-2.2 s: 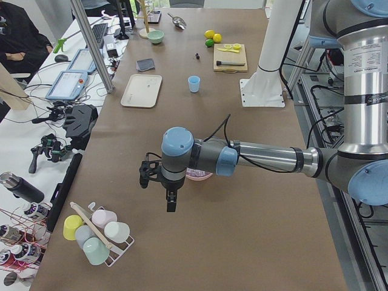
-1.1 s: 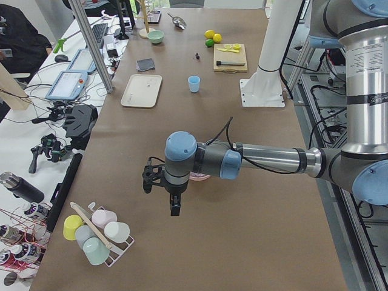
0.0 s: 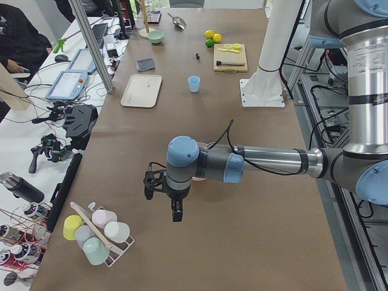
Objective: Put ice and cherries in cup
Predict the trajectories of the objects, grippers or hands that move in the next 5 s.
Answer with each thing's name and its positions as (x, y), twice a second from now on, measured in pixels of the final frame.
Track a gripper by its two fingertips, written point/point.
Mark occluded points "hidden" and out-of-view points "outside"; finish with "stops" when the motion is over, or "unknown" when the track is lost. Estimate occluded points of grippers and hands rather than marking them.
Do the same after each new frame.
robot's left gripper: (175, 218)/(175, 196) (179, 223)/(177, 200) (181, 224)/(179, 201) (180, 223)/(178, 200) (180, 222)/(178, 199) (181, 225)/(178, 202) (177, 222)/(176, 199) (175, 218)/(174, 195) (173, 217)/(174, 194) (173, 212)/(174, 189) (170, 197)/(172, 176)

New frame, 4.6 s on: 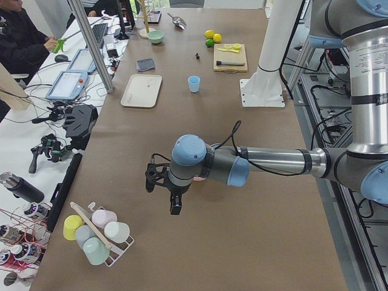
robot's left gripper: (172, 210)/(173, 187) (170, 193)/(173, 172) (174, 172)/(177, 153) (179, 165)/(181, 147) (184, 161)/(185, 144) (190, 163)/(191, 147) (193, 167)/(194, 151) (194, 168)/(195, 152) (195, 168)/(195, 154) (196, 168)/(196, 155) (197, 170)/(197, 157)

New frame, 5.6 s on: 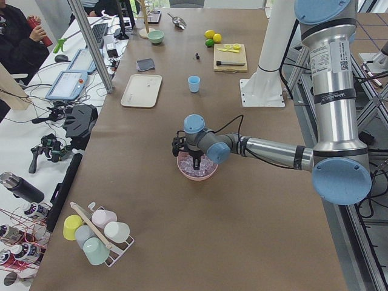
clear ice cube: (196, 170) (193, 166) (190, 161) (183, 150) (174, 127) (178, 105) (182, 82) (186, 80) (190, 78) (193, 77) hidden
robot's left gripper: (197, 169)/(198, 158) (198, 166)/(198, 160) (194, 163)/(194, 157) (181, 151)/(181, 145) (171, 126)/(171, 121) (173, 99)/(173, 94) (180, 82)/(179, 78) (186, 76)/(186, 72) (187, 77)/(187, 73) (190, 77)/(190, 72) (191, 79)/(191, 71)

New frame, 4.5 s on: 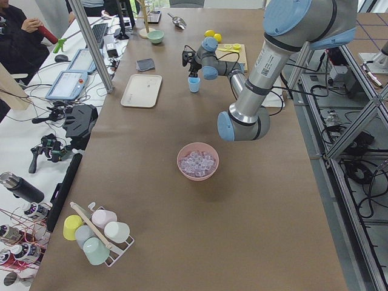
robot's left gripper: (190, 77)/(190, 72) (191, 79)/(191, 71) (190, 79)/(190, 66) (189, 93)/(190, 80) (192, 115)/(194, 102) (200, 143)/(202, 129) (204, 160)/(207, 145) (205, 162)/(208, 147) (202, 163)/(206, 148) stops

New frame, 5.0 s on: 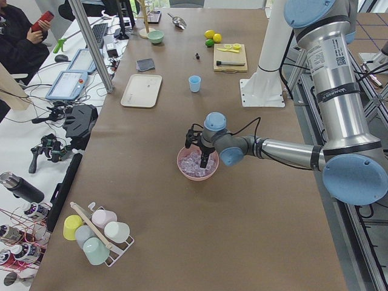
clear ice cube: (203, 165) (203, 165) (203, 165) (203, 164) (203, 163) (200, 162) (193, 153) (179, 122) (171, 94) (185, 75) (190, 76)
robot's left gripper: (202, 166)/(205, 151) (202, 166)/(205, 152) (202, 166)/(205, 153) (202, 164)/(204, 154) (202, 162)/(203, 156) (200, 160)/(201, 156) (193, 156)/(194, 151) (170, 126)/(171, 121) (168, 86)/(168, 82) (181, 75)/(181, 71) (189, 78)/(189, 74)

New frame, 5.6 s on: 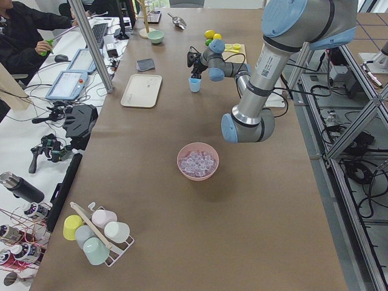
robot's left gripper: (192, 78)/(192, 74) (191, 80)/(190, 67) (182, 90)/(183, 78) (182, 112)/(185, 100) (191, 144)/(198, 130) (200, 164)/(207, 149) (203, 169)/(209, 155) (204, 166)/(209, 156) (206, 166)/(210, 156) (207, 166)/(211, 157) (208, 164)/(210, 161)

